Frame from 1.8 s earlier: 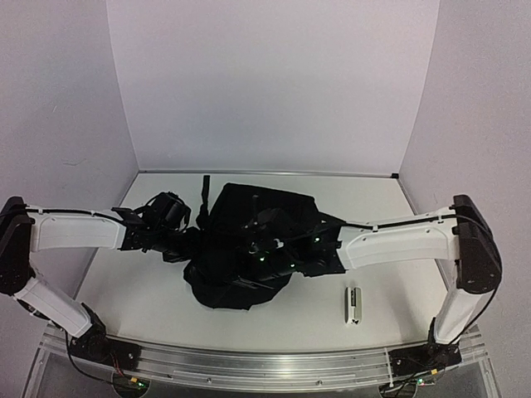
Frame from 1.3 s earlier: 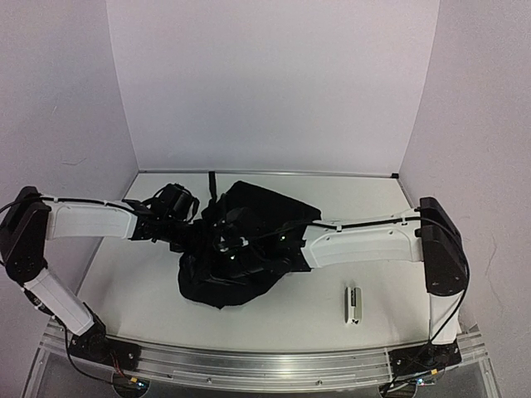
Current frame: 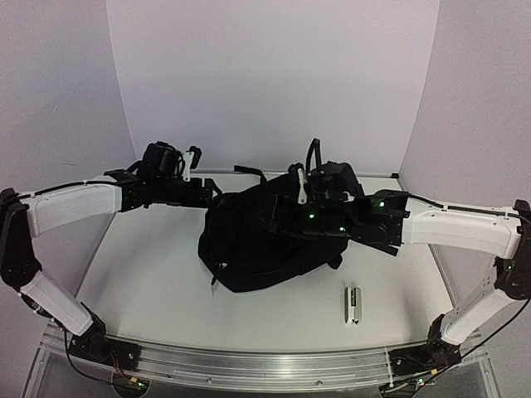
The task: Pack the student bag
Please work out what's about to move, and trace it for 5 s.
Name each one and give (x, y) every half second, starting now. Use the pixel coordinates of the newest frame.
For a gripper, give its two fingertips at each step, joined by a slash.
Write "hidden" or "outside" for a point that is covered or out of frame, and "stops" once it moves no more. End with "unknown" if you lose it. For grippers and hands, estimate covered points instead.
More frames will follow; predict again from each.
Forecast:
left gripper: (223, 194)/(217, 204) (221, 262)/(214, 270) (224, 280)/(220, 284) (215, 274)/(213, 277) (212, 271)/(211, 274) (209, 256)/(207, 259) (202, 237)/(200, 240) (203, 231)/(200, 235) (206, 231)/(204, 235) (210, 231)/(207, 237) (213, 226)/(211, 231)
right gripper: (256, 216)/(270, 230) (261, 238)/(274, 251) (256, 248)/(270, 264) (235, 276)/(252, 294) (230, 274)/(248, 294) (237, 276)/(253, 295) (250, 273)/(263, 295) (251, 270)/(264, 294) (238, 267)/(253, 291) (217, 263)/(234, 289) (212, 264)/(227, 284)

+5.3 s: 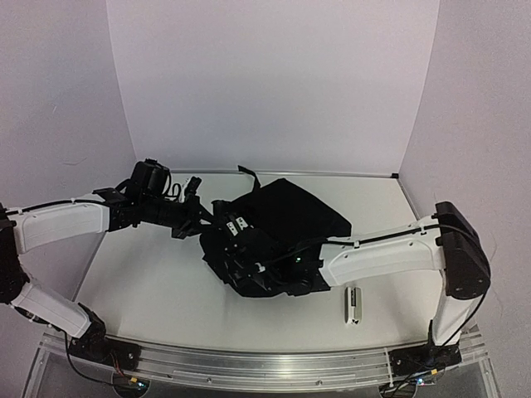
black backpack: (272, 237) (275, 243) (275, 248) (275, 252) (275, 255) (275, 256) (273, 259) (269, 264) (264, 262) (262, 257) (262, 256)
left gripper: (218, 222)/(216, 227) (217, 216)/(215, 220) (212, 220)/(210, 223) (217, 230)/(214, 234) (220, 237)/(218, 241) (215, 235)/(213, 239) (210, 230)/(208, 234) (213, 229)/(212, 233) (213, 218)/(211, 221) (204, 215)/(194, 223) (193, 242)/(180, 264)
right gripper: (226, 265)/(236, 286) (247, 270)/(255, 294) (265, 274)/(272, 300) (242, 268)/(252, 295) (216, 266)/(229, 290) (208, 275)/(220, 294) (210, 282)/(222, 301) (210, 287)/(224, 309) (204, 282)/(219, 308) (238, 238)/(248, 259) (298, 200)/(305, 211)

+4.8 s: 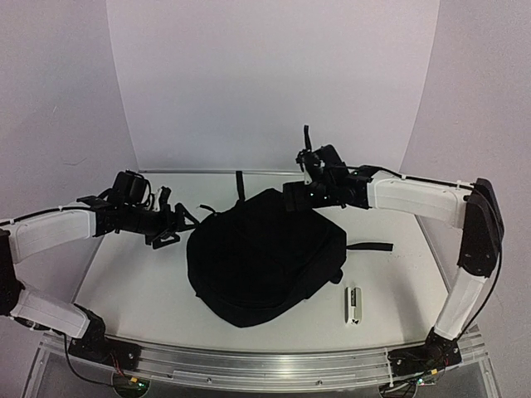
black backpack: (262, 256) (261, 256) (254, 250) (245, 243) (242, 246) stops
left gripper: (200, 225)/(180, 240) (190, 252)/(183, 266) (189, 235)/(187, 239) (187, 212)/(184, 220) (181, 225)/(176, 241) (174, 238)/(168, 262) (180, 248)/(176, 265) (182, 255)/(179, 263) (183, 257)/(180, 262) (183, 257)/(180, 262) (183, 249)/(178, 258)
right gripper: (284, 196)/(289, 210) (304, 207)/(310, 216) (309, 224)/(313, 231) (296, 238)/(301, 244) (267, 246)/(274, 253) (238, 254)/(248, 261) (229, 254)/(240, 263) (225, 261)/(231, 268) (232, 257)/(236, 262) (247, 244)/(251, 248) (271, 219)/(274, 225)

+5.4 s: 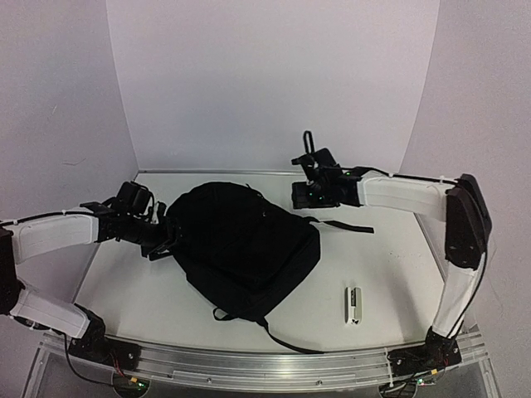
black backpack: (240, 249) (240, 249) (239, 249) (250, 253) (259, 254) stops
left gripper: (183, 231)/(173, 252) (176, 209)/(161, 227) (182, 214)/(176, 221) (191, 252)/(188, 257) (197, 232)/(182, 245) (240, 211)/(222, 224) (274, 222)/(260, 231) (257, 237)/(252, 243) (238, 248)/(234, 250) (238, 246)/(233, 249) (243, 232)/(236, 238)
right gripper: (292, 197)/(295, 208) (299, 209)/(305, 221) (307, 238)/(311, 245) (304, 215)/(307, 221) (308, 195)/(312, 203) (307, 200)/(311, 210) (303, 211)/(305, 221) (290, 224)/(293, 233) (257, 257)/(261, 262) (259, 258)/(262, 263) (263, 245)/(265, 250)

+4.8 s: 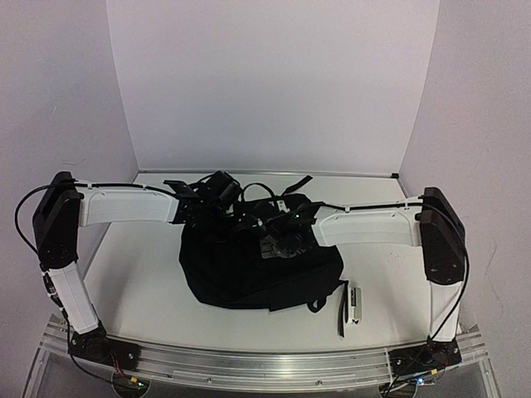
white and grey stapler: (354, 305) (354, 305) (354, 305) (354, 305) (354, 305) (354, 305) (354, 305) (354, 304) (325, 288) (295, 272) (284, 268)
left gripper: (238, 240)/(232, 244) (249, 222)/(242, 230) (257, 234)/(251, 241) (261, 237)/(255, 245) (246, 227)/(236, 238) (225, 224)/(211, 236) (224, 223)/(209, 236) (223, 223)/(207, 236) (247, 238)/(236, 247) (271, 253)/(265, 258) (275, 254)/(270, 259)
right gripper: (261, 253)/(263, 257) (266, 235)/(269, 240) (265, 235)/(268, 239) (272, 233)/(277, 238) (306, 245)/(312, 254) (341, 275)/(347, 284) (343, 292)/(355, 298) (345, 310)/(363, 312) (317, 293)/(328, 297) (289, 276)/(292, 282) (280, 274)/(282, 279)

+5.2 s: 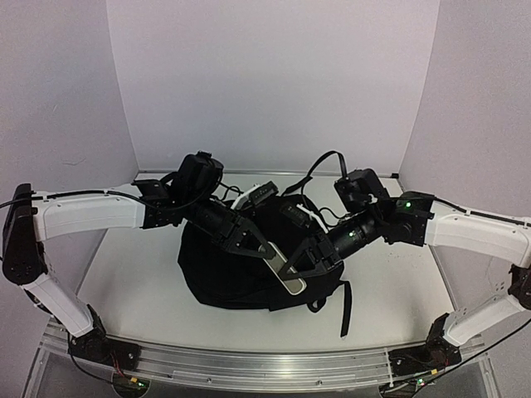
white and grey stapler: (283, 268) (265, 249) (202, 219) (196, 218) (199, 218) (222, 217) (248, 225) (267, 236) (267, 236) stops
left gripper: (275, 253)/(270, 258) (259, 239)/(253, 243) (199, 212)/(191, 220) (194, 211)/(185, 220) (196, 211)/(187, 220) (219, 209)/(211, 218) (244, 216)/(237, 224) (262, 226)/(256, 233) (255, 213)/(247, 226) (253, 215)/(244, 228) (248, 227)/(240, 237)
right gripper: (279, 274)/(282, 279) (275, 249)/(289, 260) (264, 239)/(270, 246) (254, 247)/(259, 253) (256, 250)/(260, 255) (258, 239)/(261, 243) (257, 235)/(259, 238) (254, 232)/(256, 236) (254, 234)/(256, 237) (255, 235)/(258, 240) (258, 246)/(266, 255)

